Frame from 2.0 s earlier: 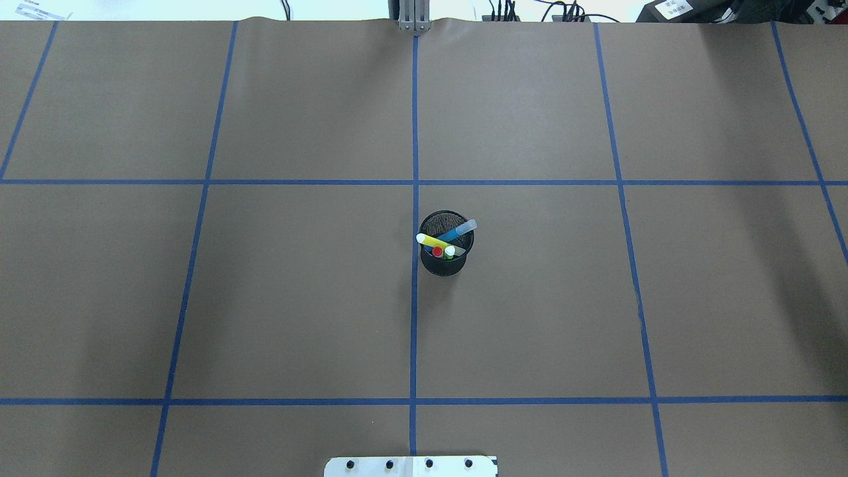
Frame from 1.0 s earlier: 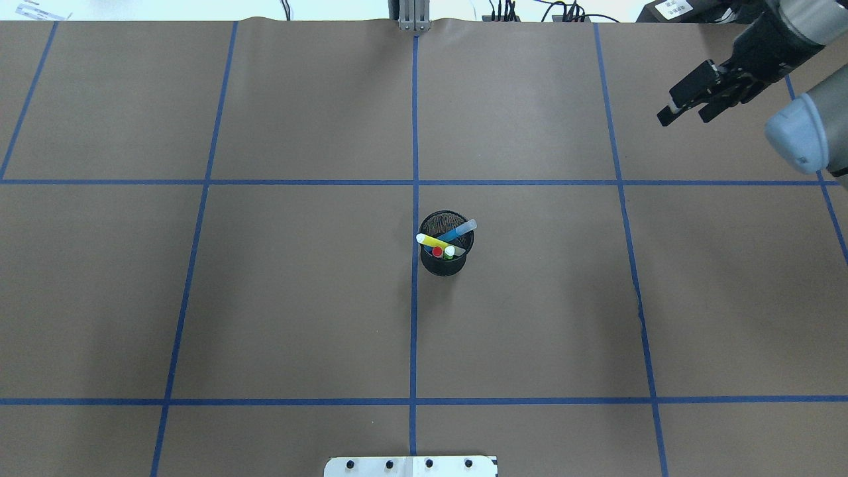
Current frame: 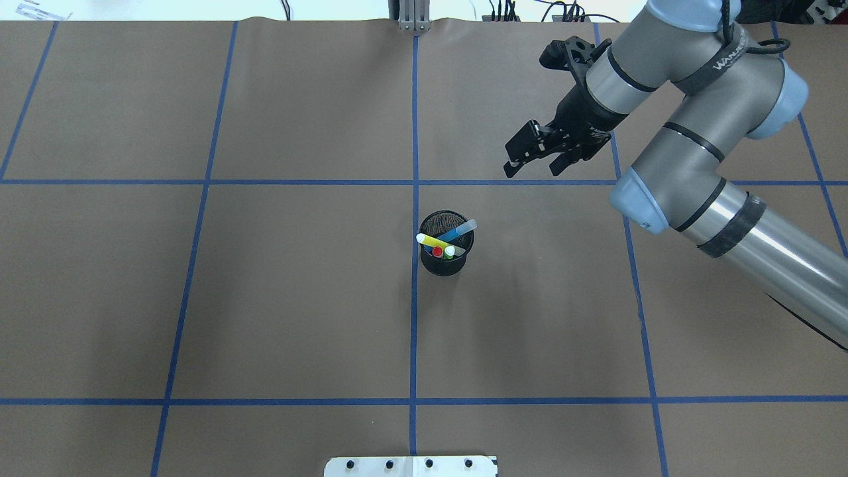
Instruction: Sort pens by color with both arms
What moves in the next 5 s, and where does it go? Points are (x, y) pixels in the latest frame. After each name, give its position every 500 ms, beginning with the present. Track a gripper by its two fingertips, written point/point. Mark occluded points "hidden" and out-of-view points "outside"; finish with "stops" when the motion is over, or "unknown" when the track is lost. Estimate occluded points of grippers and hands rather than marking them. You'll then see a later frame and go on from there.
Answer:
robot's right gripper: (509, 173)/(551, 171) (464, 176)/(509, 181) (448, 204)/(492, 210) (450, 224)/(490, 228) (452, 232)/(481, 234) (449, 230)/(475, 232) (446, 222)/(472, 224) (447, 219)/(472, 221) (449, 226)/(472, 228) stops

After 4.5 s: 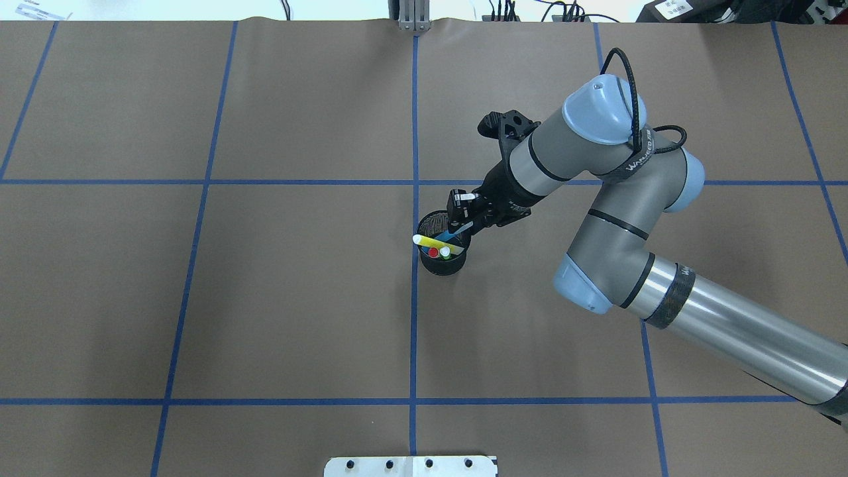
blue pen: (450, 236) (450, 235) (450, 233) (448, 234) (448, 235) (446, 233) (446, 231) (448, 229) (451, 222) (460, 204) (476, 176)
white marker with red cap: (436, 254) (438, 254) (440, 253) (443, 254) (444, 254) (444, 254) (444, 254) (445, 253) (444, 252) (447, 249) (453, 244)
green pen: (445, 254) (447, 254) (450, 253) (457, 250) (458, 249) (458, 248) (459, 246) (461, 241) (462, 237) (458, 233) (454, 231)
robot's right gripper: (450, 227)/(469, 229) (448, 227)/(470, 229) (444, 223)/(471, 225) (446, 221)/(469, 223) (449, 222)/(468, 224) (452, 223)/(466, 225) (454, 224)/(464, 225) (457, 222)/(466, 223) (464, 207)/(473, 208) (475, 189)/(484, 191) (497, 152)/(506, 155)

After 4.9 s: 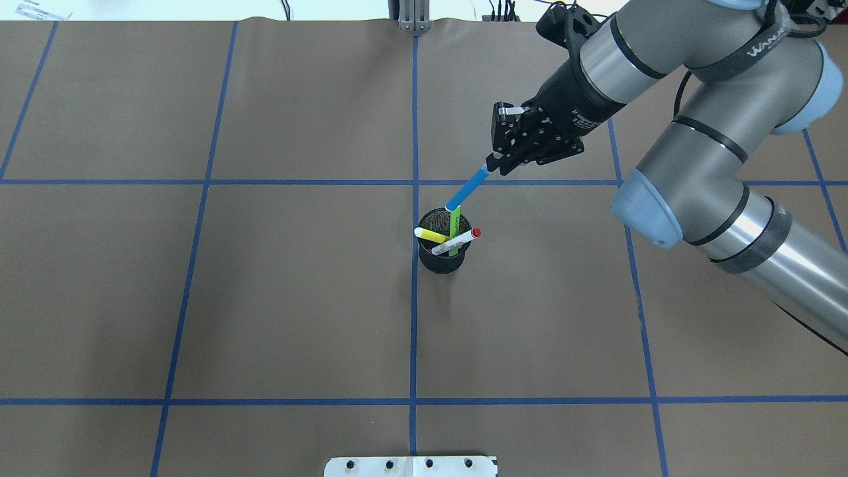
blue pen: (472, 184) (493, 139) (487, 124) (478, 130) (469, 137) (470, 135) (474, 160) (469, 189) (453, 195) stops
robot's left gripper: outside outside outside outside outside outside outside outside outside outside (20, 73)/(74, 47)
robot's right gripper: (494, 158)/(503, 161) (509, 125)/(519, 128) (493, 114)/(503, 117) (478, 130)/(487, 133) (471, 128)/(481, 130) (471, 128)/(480, 130) (472, 131)/(485, 133) (464, 136)/(488, 138) (492, 146)/(530, 150) (567, 121)/(611, 131) (596, 117)/(643, 126)

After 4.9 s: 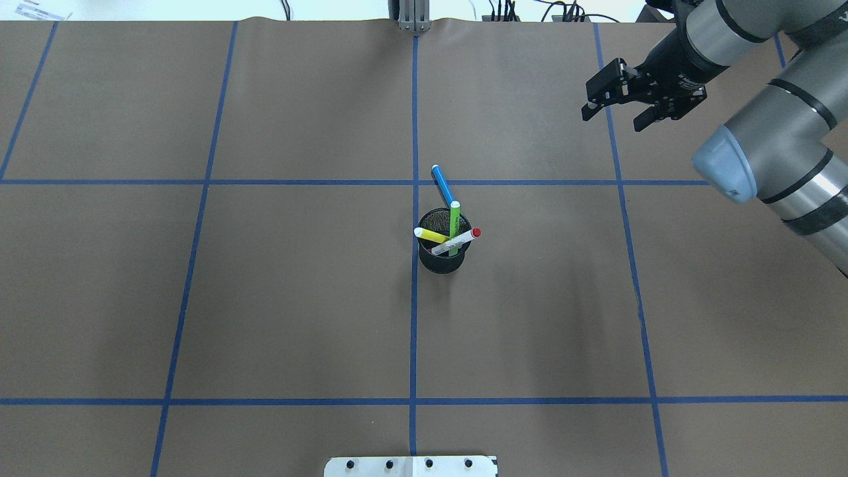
robot's left gripper: outside/(46, 50) (145, 88)/(202, 56) (255, 118)/(312, 81) (343, 125)/(403, 91) (416, 148)/(471, 111) (423, 181)/(467, 140) (426, 210)/(461, 169) (433, 221)/(467, 185) (442, 225)/(476, 191) (449, 232)/(479, 202) (455, 246)/(482, 219)
robot's right gripper: (594, 117)/(641, 126) (609, 109)/(656, 118) (628, 103)/(675, 108) (635, 100)/(683, 104) (639, 103)/(686, 107) (640, 108)/(687, 112) stops

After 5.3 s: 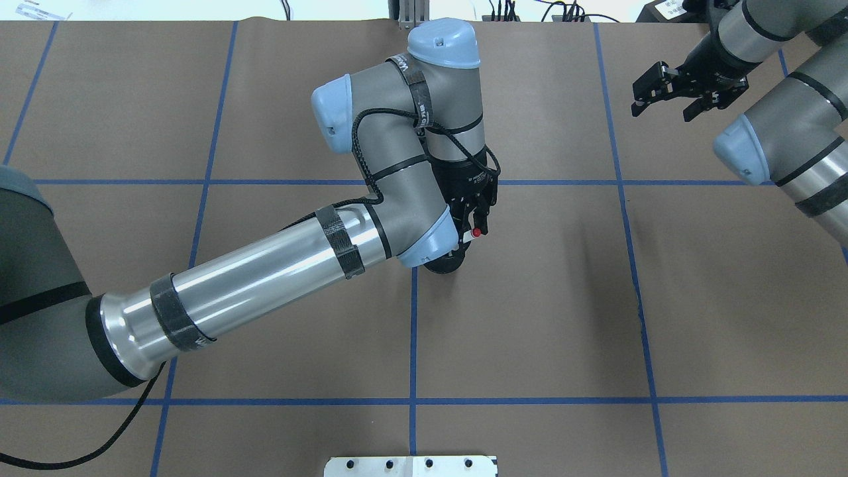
white marker with red cap: (453, 244) (453, 244) (454, 248) (463, 253) (466, 240) (468, 219) (470, 199) (446, 145) (417, 132) (416, 148) (418, 164)
robot's left gripper: (459, 254)/(482, 230) (463, 255)/(481, 236) (470, 250)/(478, 241) (477, 253)/(484, 246) (497, 258)/(504, 251) (502, 247)/(509, 239) (493, 201)/(501, 192) (462, 148)/(470, 140) (432, 134)/(441, 127) (433, 155)/(442, 150) (435, 165)/(444, 160)

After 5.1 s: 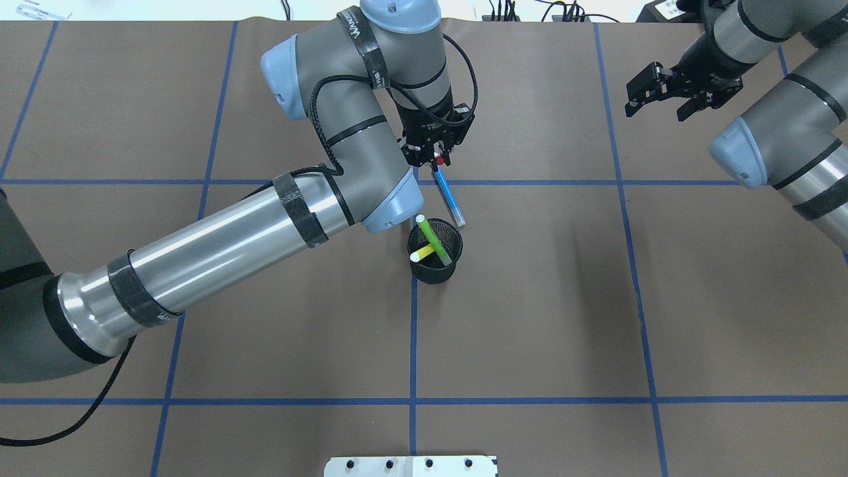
white marker with red cap: (419, 166) (429, 184) (433, 213) (433, 213) (433, 213) (433, 213) hidden hidden hidden hidden hidden
robot's left gripper: (436, 166)/(445, 161) (435, 171)/(452, 162) (408, 153)/(440, 139) (345, 134)/(380, 122) (280, 126)/(314, 121) (227, 114)/(261, 115) (167, 94)/(200, 100) (140, 102)/(169, 111) (127, 114)/(156, 124) (124, 119)/(152, 129) (119, 124)/(147, 135)
robot's right gripper: (628, 113)/(676, 117) (626, 111)/(674, 115) (593, 96)/(642, 106) (521, 99)/(570, 121) (478, 117)/(525, 147) (463, 151)/(508, 182) (431, 180)/(471, 211) (421, 192)/(456, 220) (417, 189)/(450, 216) (413, 195)/(441, 220) (409, 208)/(433, 231)

